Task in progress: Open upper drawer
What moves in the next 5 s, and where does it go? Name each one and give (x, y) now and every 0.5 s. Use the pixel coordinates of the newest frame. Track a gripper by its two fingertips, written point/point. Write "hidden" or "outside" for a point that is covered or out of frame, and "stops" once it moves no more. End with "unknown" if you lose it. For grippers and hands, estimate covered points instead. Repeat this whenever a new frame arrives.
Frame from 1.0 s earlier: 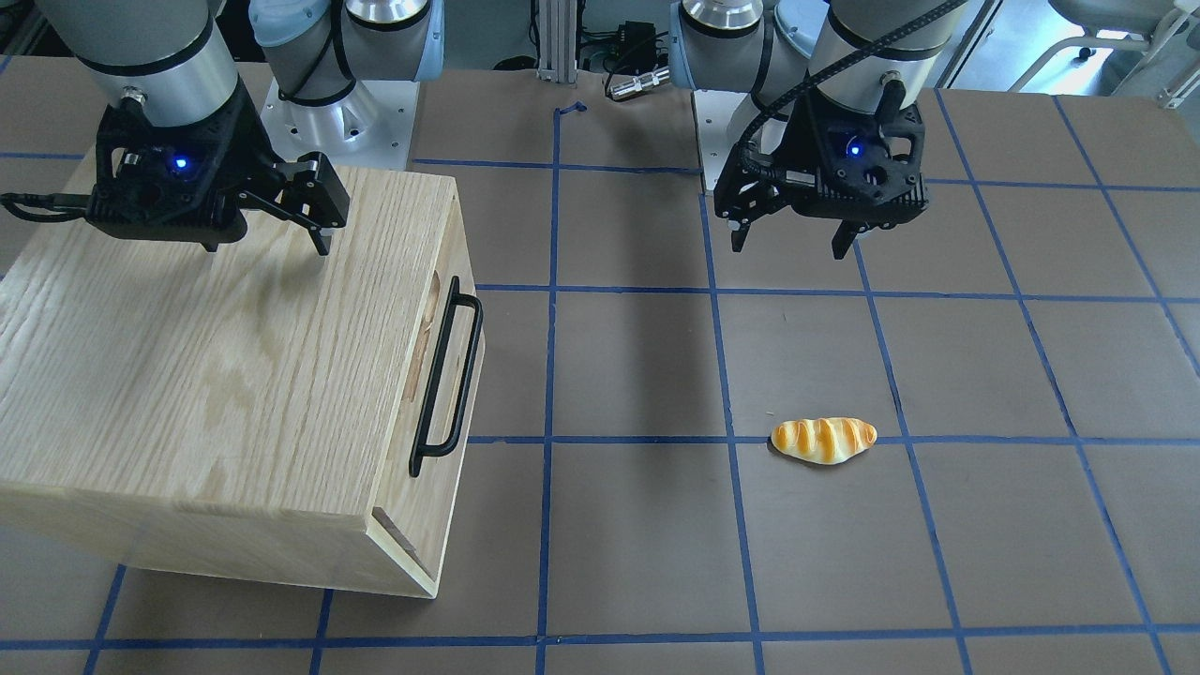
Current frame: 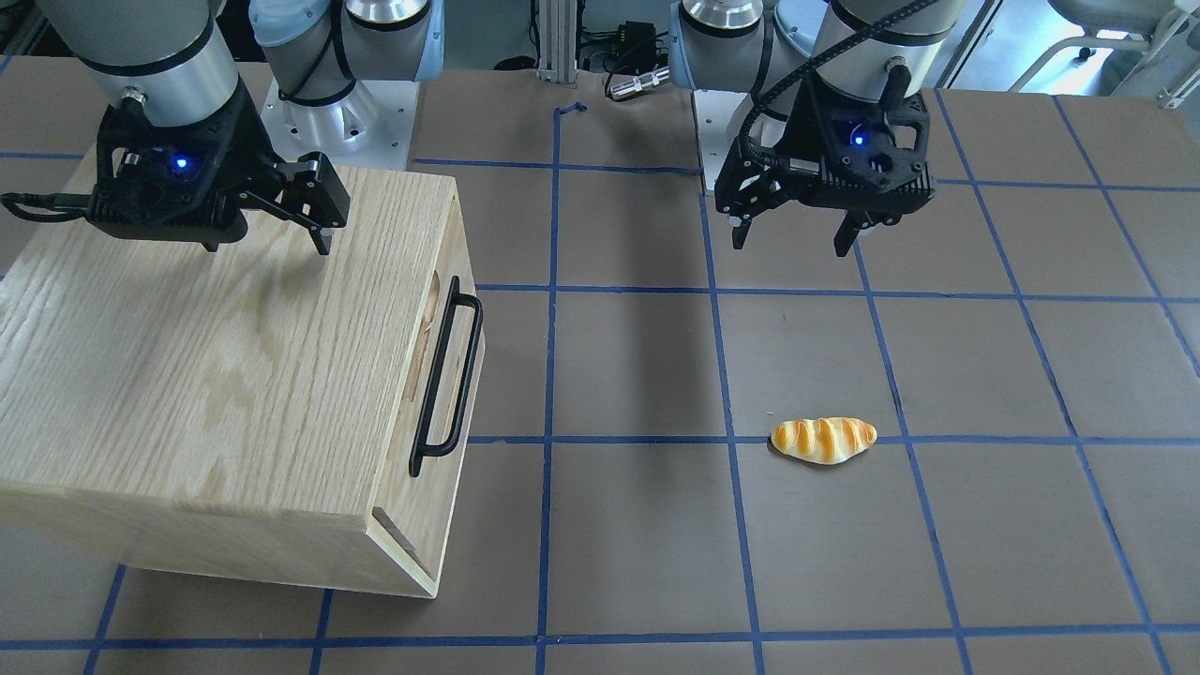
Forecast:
wooden upper drawer with black handle: (296, 371) (296, 371) (296, 371) (296, 371) (296, 371) (296, 371) (296, 371) (299, 372) (314, 373) (346, 375) (377, 377)
robot's left gripper: (834, 250)/(741, 244) (831, 253)/(739, 247) (776, 303)/(689, 291) (648, 367)/(568, 354) (563, 386)/(484, 373) (537, 380)/(459, 366) (530, 384)/(451, 367) (535, 391)/(457, 373) (550, 400)/(473, 382) (576, 410)/(499, 389) (617, 421)/(537, 402)

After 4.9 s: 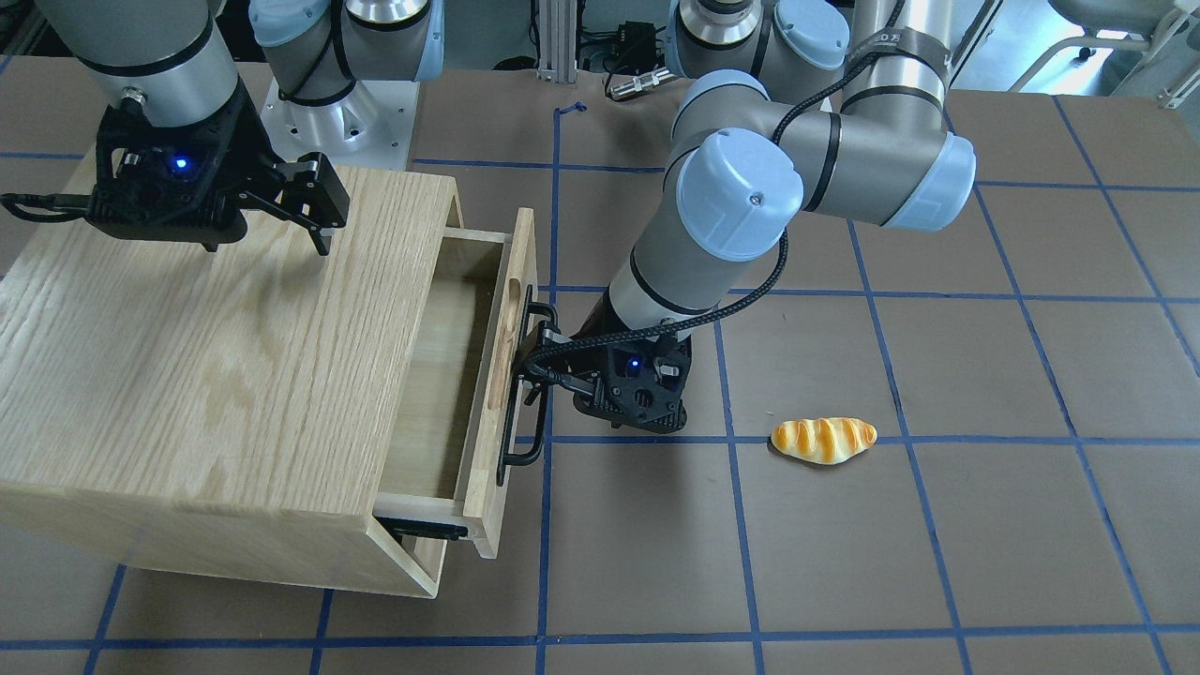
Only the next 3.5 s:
wooden upper drawer with black handle: (371, 377) (404, 380) (427, 382) (443, 384) (457, 385) (472, 386) stops
robot's left gripper: (612, 420)/(532, 400) (641, 425)/(563, 407) (672, 425)/(595, 410) (692, 426)/(615, 413) (705, 427)/(628, 415) (727, 392)/(649, 380) (822, 297)/(732, 290) (897, 259)/(800, 257)

